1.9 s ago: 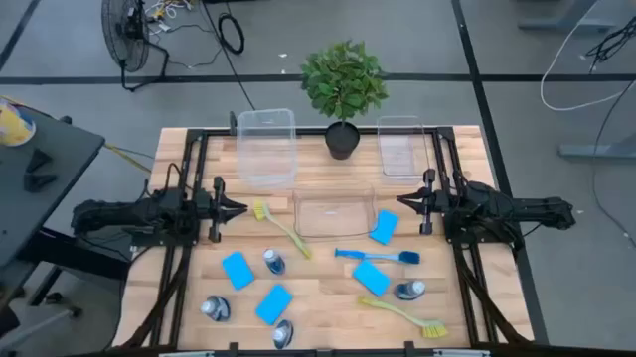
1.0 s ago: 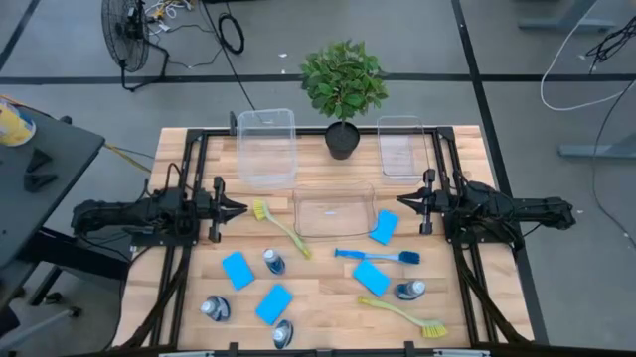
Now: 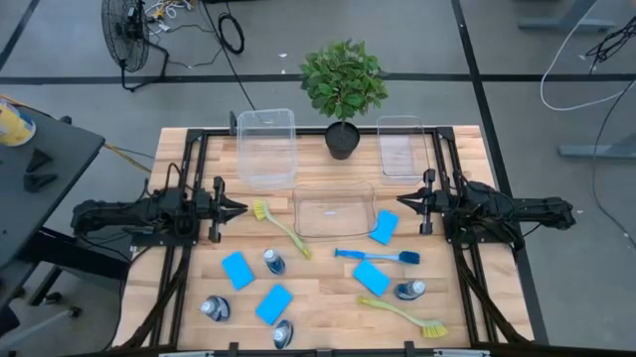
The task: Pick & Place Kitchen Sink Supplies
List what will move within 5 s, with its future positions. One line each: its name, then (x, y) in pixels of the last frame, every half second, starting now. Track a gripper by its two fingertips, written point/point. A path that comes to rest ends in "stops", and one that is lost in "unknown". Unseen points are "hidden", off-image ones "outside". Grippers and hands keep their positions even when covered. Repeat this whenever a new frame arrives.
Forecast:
robot's left gripper: (249, 207)/(248, 210) (249, 207)/(248, 210) (249, 206)/(248, 209) (247, 202)/(246, 204) (244, 200)/(244, 202) (230, 191)/(230, 192) (206, 178)/(205, 178) (184, 171)/(184, 171) (187, 163)/(187, 163) (199, 158)/(199, 159) (217, 173)/(217, 174)
robot's right gripper: (397, 199)/(397, 198) (397, 199)/(397, 198) (397, 199)/(397, 198) (398, 197)/(398, 195) (405, 190)/(405, 189) (417, 176)/(417, 175) (428, 167)/(428, 167) (437, 158)/(437, 158) (440, 151)/(440, 151) (435, 156)/(435, 156) (426, 163)/(426, 163)

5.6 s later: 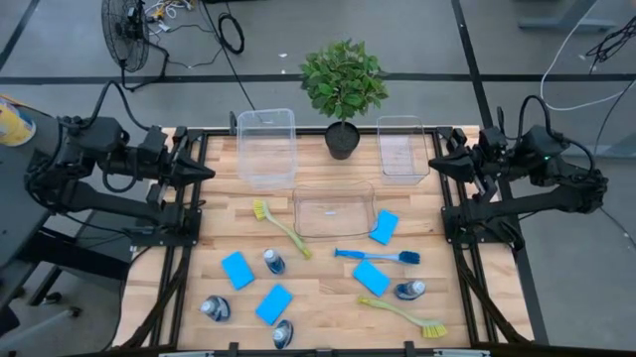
robot's left gripper: (220, 175)/(220, 175) (230, 184)/(230, 185) (238, 194)/(238, 194) (242, 196)/(242, 196) (245, 192)/(244, 193) (257, 202)/(256, 202) (260, 226)/(260, 227) (270, 241)/(267, 246) (278, 248)/(269, 263) (275, 257)/(265, 272) (276, 256)/(265, 271)
robot's right gripper: (426, 165)/(426, 165) (413, 177)/(413, 177) (407, 183)/(407, 183) (406, 184)/(406, 184) (407, 188)/(407, 188) (408, 191)/(408, 191) (408, 190)/(408, 190) (405, 188)/(405, 188) stops

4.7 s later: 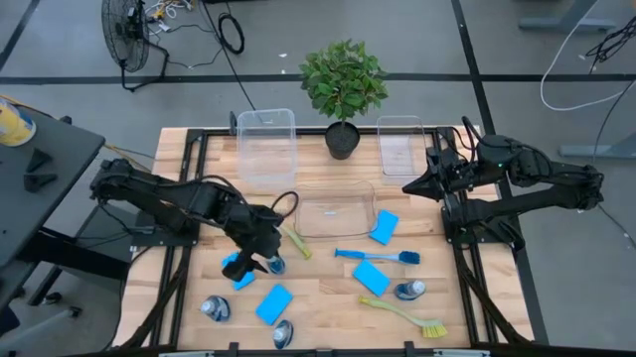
blue dish soap bottle: (274, 262) (274, 262) (274, 262) (274, 262) (274, 262) (274, 262) (274, 262) (274, 262) (277, 261) (288, 248) (306, 216)
robot's left gripper: (277, 257)/(267, 273) (274, 253)/(264, 268) (274, 249)/(263, 264) (278, 247)/(265, 266) (279, 247)/(266, 265) (279, 247)/(266, 264) (278, 250)/(266, 265) (274, 253)/(267, 262) (275, 253)/(269, 262) (291, 239)/(286, 249) (307, 193)/(305, 205)

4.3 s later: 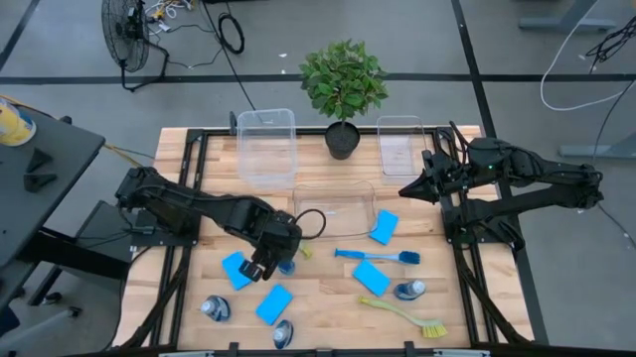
blue dish soap bottle: (281, 261) (299, 229) (316, 197) (331, 171) (339, 160) (342, 159) (336, 161) (338, 166) (341, 171) (345, 177) (345, 177)
robot's left gripper: (282, 250)/(276, 259) (304, 211)/(301, 223) (312, 179)/(310, 191) (317, 161)/(317, 174) (324, 152)/(324, 164) (324, 149)/(325, 162) (320, 150)/(322, 162) (329, 160)/(331, 171) (334, 162)/(336, 172) (337, 165)/(339, 177) (337, 165)/(339, 179)
robot's right gripper: (398, 194)/(398, 194) (398, 191)/(398, 191) (397, 188)/(397, 188) (398, 164)/(398, 164) (395, 157)/(394, 156) (385, 157)/(385, 155) (360, 169)/(365, 151) (339, 190)/(343, 166) (332, 190)/(337, 168) (332, 186)/(336, 168) (333, 182)/(335, 173)

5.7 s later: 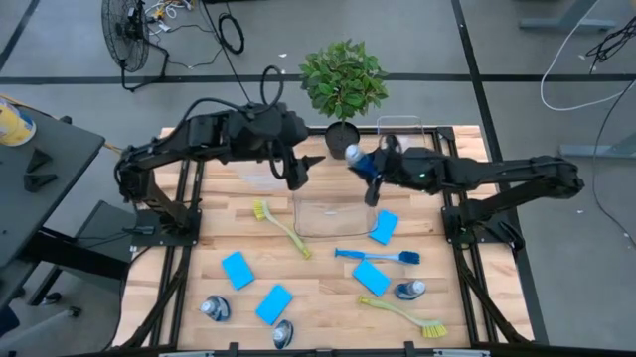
blue dish soap bottle: (362, 164) (404, 128) (417, 111) (415, 115) (420, 120) (413, 121) (405, 122) (399, 124) (396, 130) (394, 137) (392, 144)
robot's right gripper: (350, 165)/(353, 156) (394, 126)/(402, 120) (409, 111)/(418, 108) (402, 119)/(411, 117) (408, 121)/(416, 120) (402, 117)/(409, 116) (396, 119)/(403, 118) (390, 125)/(398, 124) (388, 128)/(395, 127) (384, 129)/(396, 127) (380, 125)/(393, 122)

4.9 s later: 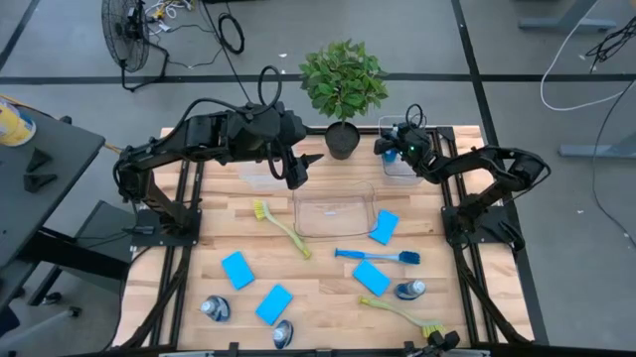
robot's left gripper: (314, 132)/(323, 155) (314, 132)/(323, 155) (315, 133)/(323, 157) (318, 155)/(320, 179) (304, 202)/(299, 226) (295, 233)/(287, 257) (292, 234)/(285, 259) (285, 241)/(277, 267) (274, 270)/(263, 296) (277, 301)/(260, 325) (286, 326)/(268, 348)
robot's right gripper: (380, 128)/(393, 125) (387, 114)/(400, 110) (377, 137)/(385, 127) (380, 173)/(380, 157) (379, 180)/(378, 163) (382, 195)/(378, 177) (387, 219)/(381, 201) (381, 245)/(374, 228) (376, 247)/(369, 230) (372, 240)/(368, 223) (369, 232)/(367, 215)

